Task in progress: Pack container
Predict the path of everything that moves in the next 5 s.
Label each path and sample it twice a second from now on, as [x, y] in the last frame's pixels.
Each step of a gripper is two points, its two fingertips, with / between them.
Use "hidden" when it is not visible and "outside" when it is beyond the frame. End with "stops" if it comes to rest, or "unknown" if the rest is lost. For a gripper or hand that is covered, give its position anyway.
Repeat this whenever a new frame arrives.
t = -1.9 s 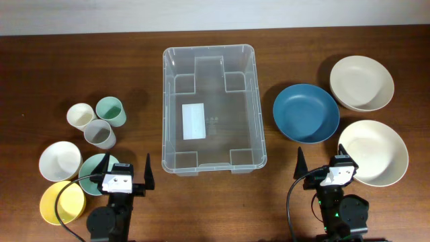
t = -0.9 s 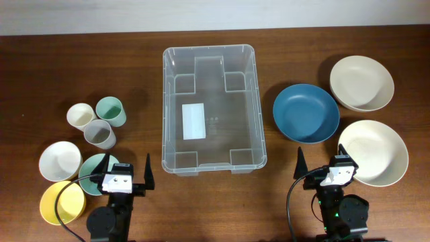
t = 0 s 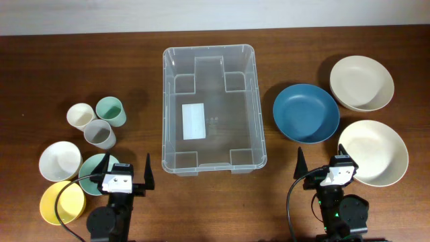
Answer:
blue bowl: [306, 114] [306, 114] [306, 114] [306, 114] [306, 114] [306, 114] [306, 114] [304, 113] [300, 113] [307, 87] [286, 68]
robot's left gripper: [110, 152]/[148, 154] [110, 152]/[148, 154] [110, 152]/[148, 154] [110, 153]/[147, 153] [87, 134]/[129, 129] [96, 119]/[136, 115] stops
robot's right gripper: [300, 148]/[336, 146] [300, 148]/[336, 146] [300, 148]/[336, 146] [299, 151]/[334, 149] [323, 114]/[360, 117] [331, 97]/[364, 104] [322, 104]/[350, 113] [315, 111]/[338, 119] [320, 115]/[326, 117] [321, 115]/[321, 115] [337, 53]/[337, 53]

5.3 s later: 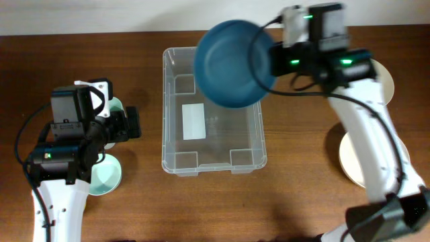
blue bowl: [236, 64] [222, 86] [215, 99] stops
beige bowl: [361, 83] [361, 83] [361, 83] [361, 83] [361, 83] [361, 83] [361, 83] [356, 81] [305, 67] [236, 58] [212, 91]
robot's right gripper: [268, 53]/[268, 53] [237, 75]/[237, 75] [232, 80]/[243, 76] [293, 31]/[316, 31] [382, 60]/[406, 78] [380, 92]/[397, 112] [373, 102]/[381, 112] [372, 103]/[372, 103] [366, 46]/[366, 46] [252, 56]/[252, 56] [238, 75]/[242, 74]

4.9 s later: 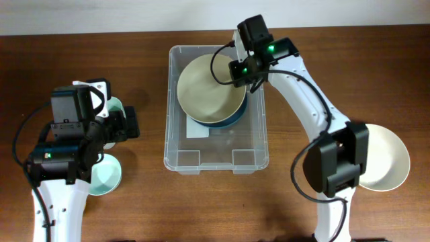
beige bowl: [212, 89] [215, 98] stops
cream bowl: [374, 157] [374, 157] [374, 157] [374, 157] [374, 157] [372, 154] [361, 129] [309, 71] [247, 62] [212, 91] [215, 96]
robot's right gripper: [239, 76]/[240, 76] [244, 72]/[250, 71] [395, 67]/[412, 81] [424, 148]/[429, 167] [380, 175]/[385, 192] [376, 185]/[377, 189] [371, 173]/[371, 173] [344, 72]/[344, 72] [255, 64]/[255, 64] [239, 80]/[241, 80] [237, 88]/[248, 86]

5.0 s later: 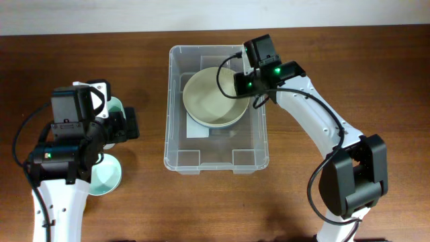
robot's left gripper: [95, 121]/[135, 116] [95, 122]/[135, 116] [95, 122]/[135, 117] [95, 122]/[135, 117] [95, 122]/[135, 117] [95, 122]/[135, 117] [95, 122]/[135, 117] [96, 122]/[135, 117] [94, 122]/[133, 117] [103, 93]/[135, 88] [121, 113]/[147, 108]
robot's right gripper: [237, 88]/[248, 86] [247, 117]/[247, 117] [235, 125]/[235, 124] [230, 121]/[231, 121] [233, 126]/[233, 126] [231, 130]/[231, 130] [223, 125]/[223, 124] [227, 122]/[227, 122] [306, 75]/[344, 83] [322, 88]/[358, 101] [321, 91]/[357, 103]

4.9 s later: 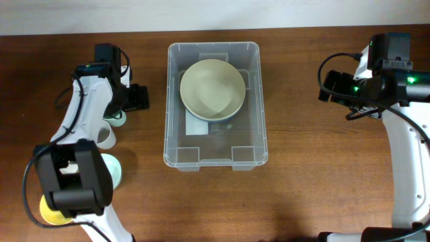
green cup: [111, 112] [120, 114] [116, 113] [121, 98] [198, 113] [234, 131] [238, 142] stops
robot's left gripper: [119, 110]/[147, 105] [130, 114]/[139, 112] [129, 112]/[129, 112] [130, 92]/[130, 92] [221, 99]/[222, 99] [250, 133]/[250, 133] [246, 142]/[251, 141] [220, 123]/[246, 120] [88, 106]/[123, 87] [96, 143]/[127, 128] [107, 134]/[119, 129]
robot's right gripper: [322, 91]/[357, 103] [321, 92]/[357, 104] [321, 92]/[357, 104] [333, 93]/[369, 107] [355, 99]/[389, 121] stops

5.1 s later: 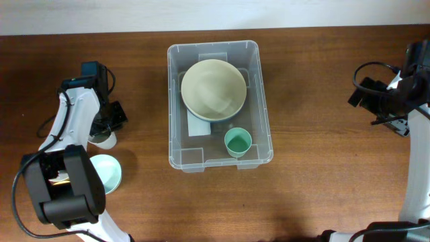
gray cup: [101, 135] hidden hidden [240, 138] stops
cream cup: hidden [83, 118] [83, 118] [83, 118] [83, 118] [83, 118] [84, 119] [88, 121] hidden hidden [239, 134]
robot's left gripper: [111, 132]/[115, 131] [134, 104]/[134, 104] [235, 108]/[235, 108] [253, 134]/[253, 134] [238, 137]/[261, 141] [156, 96]/[185, 92] [75, 107]/[101, 92] [100, 120]/[101, 120] [134, 87]/[134, 87] [245, 114]/[246, 114] [240, 131]/[263, 137]

